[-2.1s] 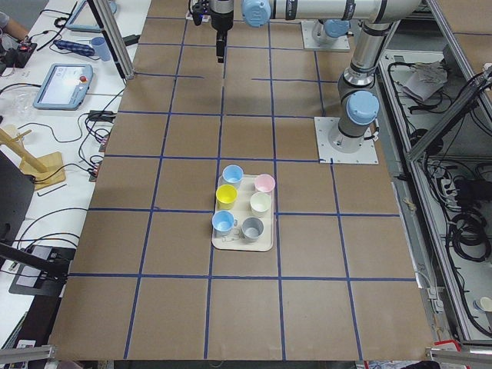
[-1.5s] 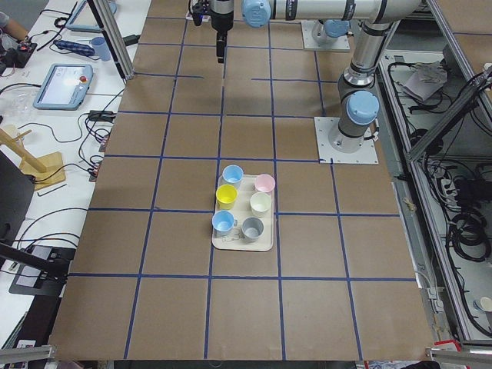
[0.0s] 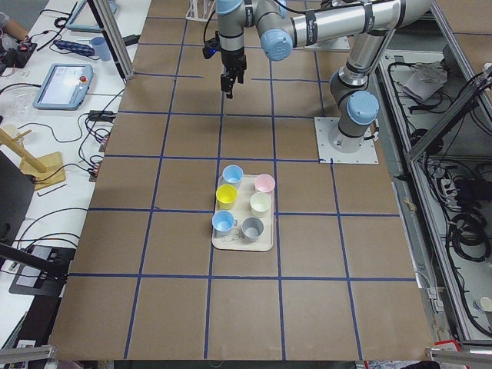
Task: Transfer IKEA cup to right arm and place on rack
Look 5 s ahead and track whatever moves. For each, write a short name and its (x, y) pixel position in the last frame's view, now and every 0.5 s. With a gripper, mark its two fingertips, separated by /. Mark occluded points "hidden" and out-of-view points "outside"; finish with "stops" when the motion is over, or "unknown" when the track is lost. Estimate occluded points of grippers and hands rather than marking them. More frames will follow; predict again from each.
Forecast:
pink cup: (264, 184) (264, 184) (264, 184) (264, 184) (264, 184) (264, 184) (264, 184) (265, 176) (266, 162) hidden hidden
robot's left gripper: (230, 96)/(240, 83) (234, 130)/(249, 116) (237, 154)/(257, 143) (235, 171)/(257, 163) (239, 182)/(260, 175) (240, 189)/(261, 182) (245, 192)/(261, 186) (254, 189)/(254, 188) (257, 172)/(258, 171) (254, 117)/(255, 116) (247, 59)/(248, 59)

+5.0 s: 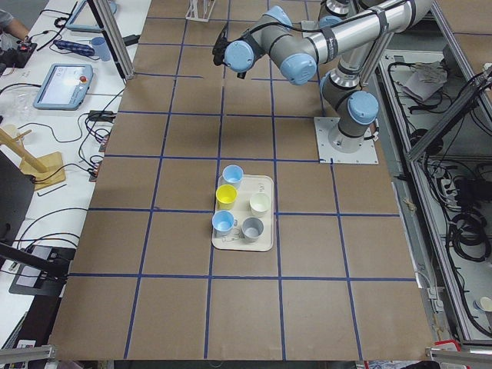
robot's left gripper: (247, 56)/(247, 55) (243, 32)/(243, 31) (238, 15)/(238, 15) (238, 8)/(238, 8) (237, 5)/(237, 5) (239, 3)/(239, 3) (240, 2)/(240, 2) (241, 2)/(241, 1) (241, 11)/outside (247, 20)/outside (252, 38)/(251, 13)
robot's right gripper: outside outside outside/(239, 3) outside/(239, 3) outside/(240, 3) outside/(241, 1) outside outside outside outside outside

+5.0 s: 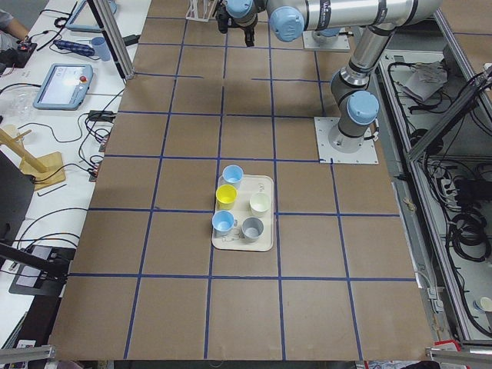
robot's left gripper: (252, 40)/(251, 15) (250, 49)/(249, 29) (236, 54)/(236, 37) (231, 58)/(230, 42) (229, 58)/(228, 42) (224, 54)/(223, 38) stops

